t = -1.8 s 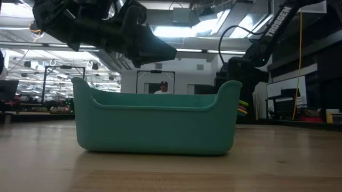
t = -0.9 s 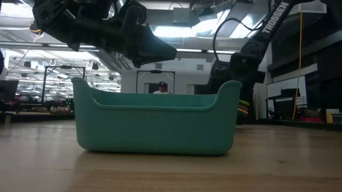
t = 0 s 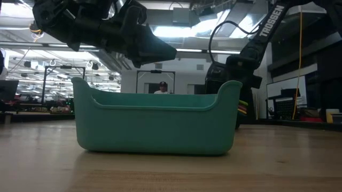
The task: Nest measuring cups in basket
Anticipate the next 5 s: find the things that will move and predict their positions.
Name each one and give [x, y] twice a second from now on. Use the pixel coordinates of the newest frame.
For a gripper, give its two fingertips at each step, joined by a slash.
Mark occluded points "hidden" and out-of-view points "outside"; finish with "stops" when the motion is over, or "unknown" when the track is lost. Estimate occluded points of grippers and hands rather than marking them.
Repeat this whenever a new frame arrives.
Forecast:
stack of colorful measuring cups: [220, 113] [220, 113] [219, 113] [219, 113] [219, 113] [219, 113] [219, 113] [217, 111] [213, 109] [211, 102] [209, 79]
lime green measuring cup: [224, 102] [224, 102] [223, 102] [223, 102] [223, 102] [223, 102] [223, 102] [219, 99] [211, 94] [211, 87] [213, 63]
robot's right gripper: [225, 96]/[219, 126] [223, 100]/[219, 127] [224, 104]/[219, 129] [223, 103]/[219, 129] [223, 93]/[219, 121] [223, 92]/[219, 119] [223, 92]/[219, 120] [222, 92]/[220, 119] [220, 104]/[220, 112] [220, 103]/[220, 112] [219, 71]/[218, 80]

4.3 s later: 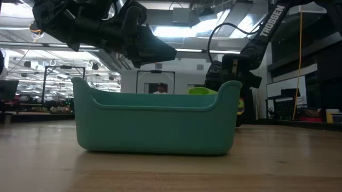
mint green plastic basket: [157, 122] [157, 122] [157, 122] [157, 122] [157, 122] [157, 122] [157, 122] [159, 122] [166, 122] stops
stack of colorful measuring cups: [212, 109] [210, 87] [203, 55] [202, 23] [203, 15] [196, 20] [201, 23] [220, 31] [208, 49] [205, 58] [209, 63]
lime green measuring cup: [210, 95] [212, 71] [208, 39] hidden hidden hidden hidden hidden [214, 7] [218, 18] [226, 24]
robot's left gripper: [175, 57]/[177, 53] [176, 55]/[177, 52] [164, 22]/[164, 18] [144, 13]/[143, 9] stops
robot's right gripper: [220, 104]/[220, 112] [220, 85]/[219, 93] [214, 47]/[214, 57] outside/[200, 5] outside outside outside outside/[201, 7] [176, 9]/[182, 40] [171, 14]/[178, 48] [177, 39]/[185, 71]

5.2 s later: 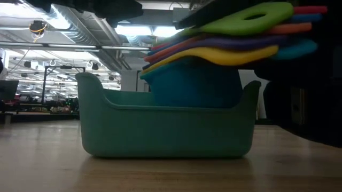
mint green plastic basket: [167, 122] [156, 122] [147, 122] [147, 122] [147, 122] [147, 122] [147, 122] [147, 122] [145, 122] [140, 122] [135, 123]
stack of colorful measuring cups: [209, 64] [199, 67] [195, 69] [195, 69] [194, 70] [193, 71] [193, 71] [193, 71] [192, 71] stops
lime green measuring cup: [227, 26] [207, 24] [203, 26] [202, 25] [202, 26] [200, 28] [201, 27] [201, 27] [193, 29] [174, 32] [156, 36]
robot's right gripper: [177, 38]/[185, 71] [168, 32]/[180, 80] [168, 30]/[182, 85] [168, 29]/[181, 84] [168, 30]/[181, 85] [165, 32]/[179, 85] [165, 32]/[179, 86] [164, 33]/[178, 85] [163, 30]/[179, 90] [159, 22]/[184, 106] [152, 11]/[175, 93]

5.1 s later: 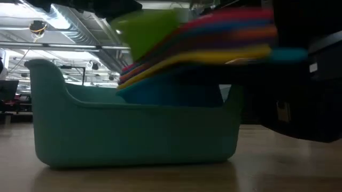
mint green plastic basket: [134, 123] [136, 122] [139, 121] [144, 117] [139, 109] [136, 106] [142, 112] [140, 121] [145, 122] stops
stack of colorful measuring cups: [190, 72] [193, 74] [195, 72] [197, 69] [199, 65] [201, 64] [201, 63] [193, 72] [185, 79] [178, 83] [172, 86]
lime green measuring cup: [152, 36] [113, 61] [116, 56] [120, 50] [121, 37] [120, 31] [119, 39] [111, 53] [115, 61] [116, 66] [116, 70]
robot's left gripper: [143, 12]/[142, 8] [143, 12]/[142, 8] [143, 12]/[142, 8] [143, 12]/[142, 8] [143, 12]/[142, 8] [143, 12]/[142, 8] [143, 13]/[142, 9] [143, 13]/[142, 8] [143, 13]/[142, 9] [127, 27]/[123, 21] [69, 55]/[58, 45]
robot's right gripper: [149, 6]/[173, 89] [148, 8]/[174, 91] [155, 17]/[184, 94] [157, 20]/[187, 99] [160, 25]/[191, 105] [158, 28]/[189, 106] [159, 25]/[194, 106] [149, 20]/[180, 93] [151, 32]/[182, 96] [146, 41]/[176, 100] [146, 40]/[176, 100]

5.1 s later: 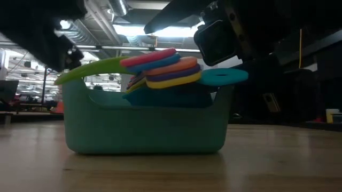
mint green plastic basket: [146, 121] [146, 121] [156, 118] [160, 118] [160, 120] stops
stack of colorful measuring cups: [172, 86] [171, 85] [172, 83] [176, 86] [174, 92] [173, 95] stops
lime green measuring cup: [115, 70] [114, 69] [131, 63] [142, 64] [143, 70] [143, 73] stops
robot's left gripper: [62, 68]/[50, 59] [79, 111]/[67, 105] [101, 113]/[93, 108] [101, 113]/[93, 107] [101, 113]/[93, 107] [88, 88]/[78, 81] outside outside [70, 3]/outside [82, 18]/[78, 14] [84, 18]/[81, 14]
robot's right gripper: [147, 39]/[177, 99] [147, 39]/[178, 100] [152, 40]/[188, 100] [162, 42]/[203, 102] [168, 6]/[209, 66] outside/[213, 14] outside outside outside outside outside

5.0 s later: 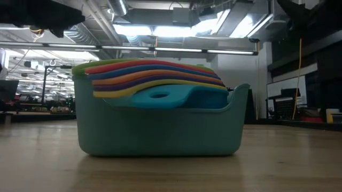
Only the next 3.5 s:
robot's left gripper: [84, 18]/[81, 14] [91, 28]/[90, 26] [92, 53]/[91, 51] [92, 61]/[90, 59] [93, 55]/[90, 53] stops
robot's right gripper: outside [282, 12]/[271, 27] [275, 43]/[267, 54] stops

